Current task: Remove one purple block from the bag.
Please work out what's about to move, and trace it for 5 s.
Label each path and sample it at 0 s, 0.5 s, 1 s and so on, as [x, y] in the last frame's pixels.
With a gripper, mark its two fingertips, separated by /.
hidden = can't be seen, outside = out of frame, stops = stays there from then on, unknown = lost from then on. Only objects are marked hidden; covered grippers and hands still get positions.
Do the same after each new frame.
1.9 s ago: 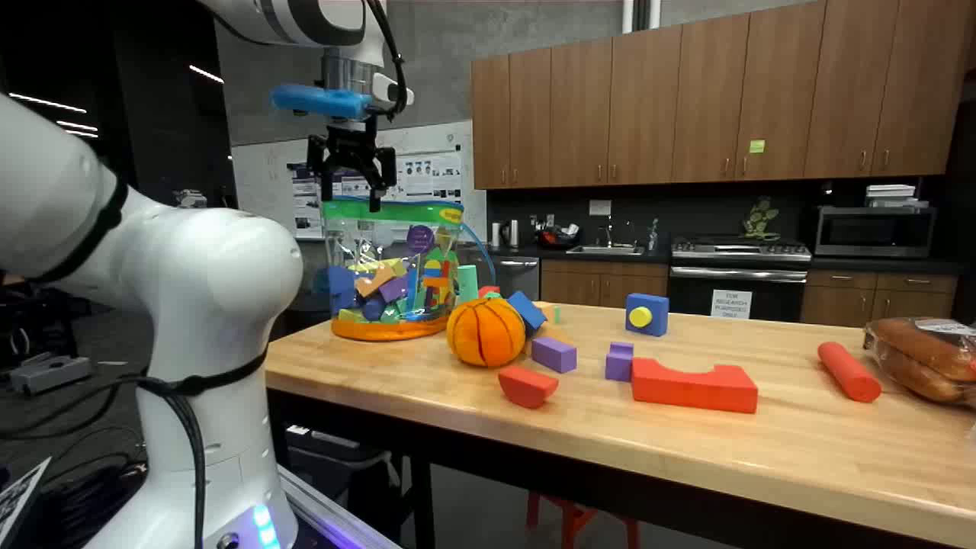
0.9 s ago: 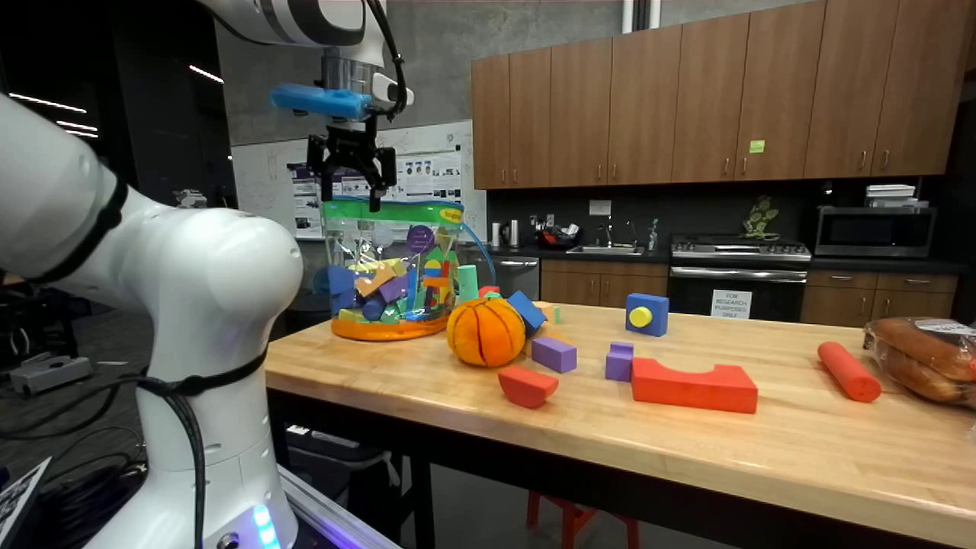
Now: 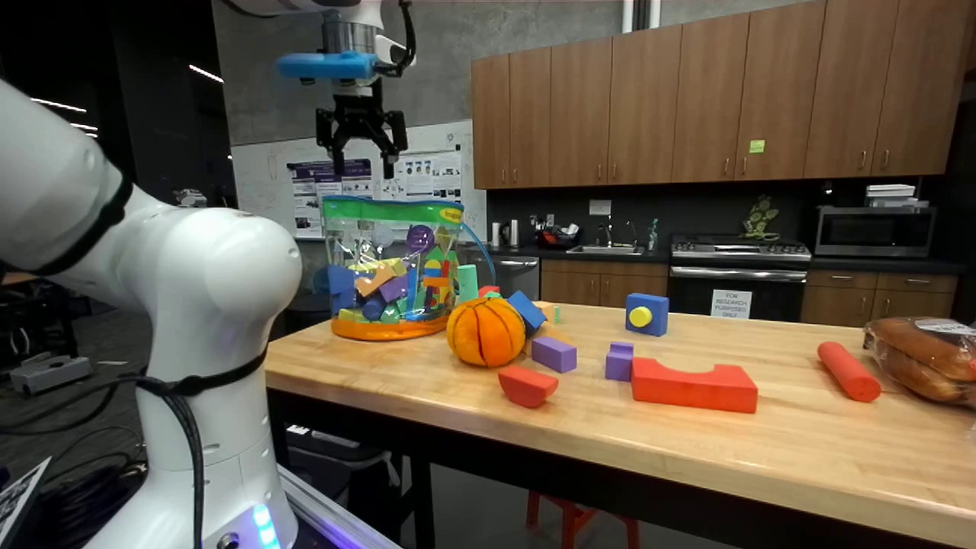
gripper: [388, 183]/[343, 179] [394, 153]/[351, 156] [407, 158]/[369, 168] [410, 173]/[375, 183] [410, 171]/[374, 181] [403, 176]/[368, 185] [395, 189]/[360, 196] [402, 210]/[367, 216] [404, 229]/[371, 233] [405, 245]/[372, 248] [403, 246]/[370, 247]

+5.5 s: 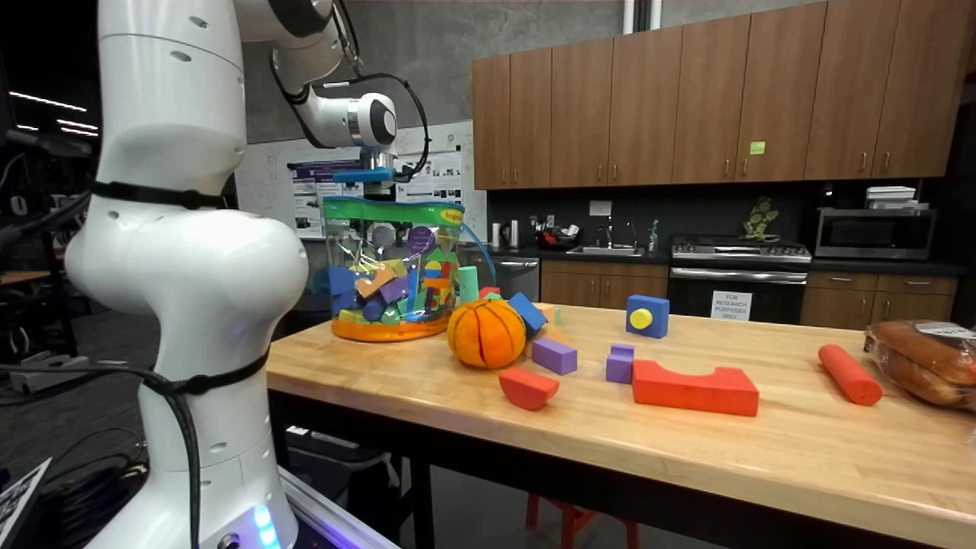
gripper: [398, 247]/[366, 247] [400, 248]/[368, 249] [401, 267]/[369, 266] [418, 261]/[388, 264] [424, 255]/[397, 258] [419, 263]/[392, 266] [421, 264]/[394, 267] [418, 269]/[392, 271] [418, 269]/[392, 272] [420, 271]/[394, 273] [425, 273]/[399, 275]

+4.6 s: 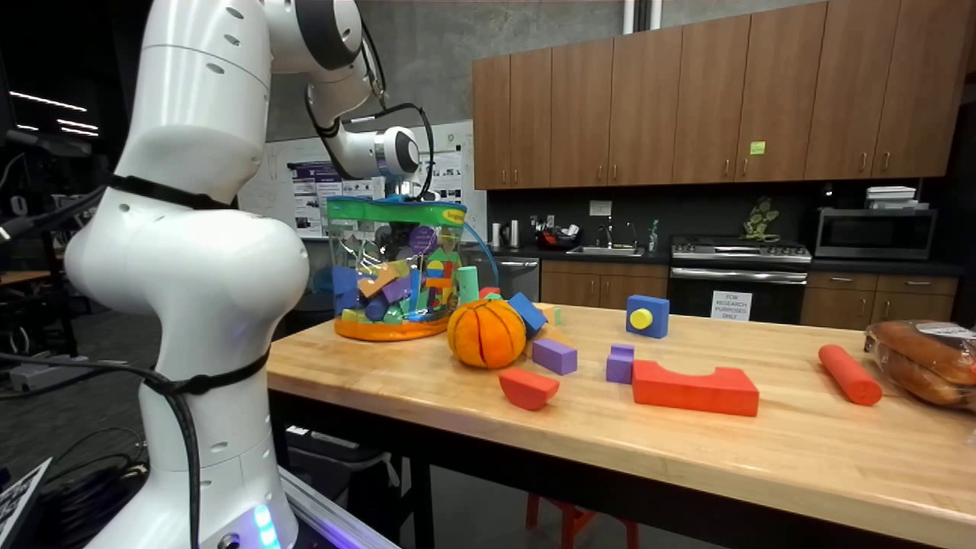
gripper: [421, 271]/[394, 273] [425, 275]/[400, 277] [423, 280]/[403, 281] [420, 276]/[405, 277] [409, 238]/[409, 238] [408, 210]/[401, 212] [411, 211]/[397, 215] [415, 234]/[386, 240] [410, 264]/[378, 264] [412, 269]/[380, 269] [409, 272]/[386, 272]

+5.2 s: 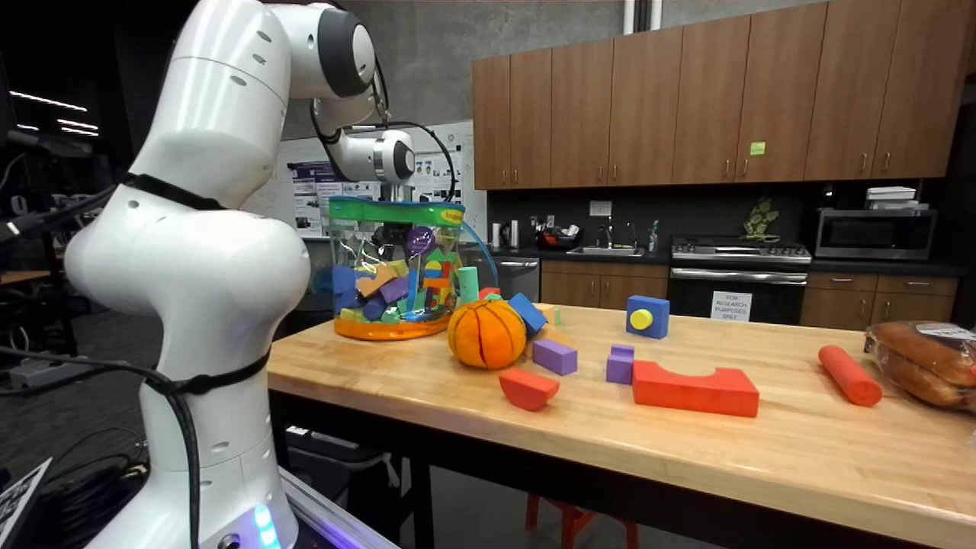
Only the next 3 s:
purple triangular block: hidden hidden [406, 265] [422, 224] [441, 190] [465, 181] [506, 206]
gripper: [407, 273]/[391, 272] [410, 274]/[396, 273] [414, 261]/[401, 261] [430, 221]/[416, 224] [442, 181]/[430, 188] [464, 171]/[454, 179] [506, 201]/[495, 208]

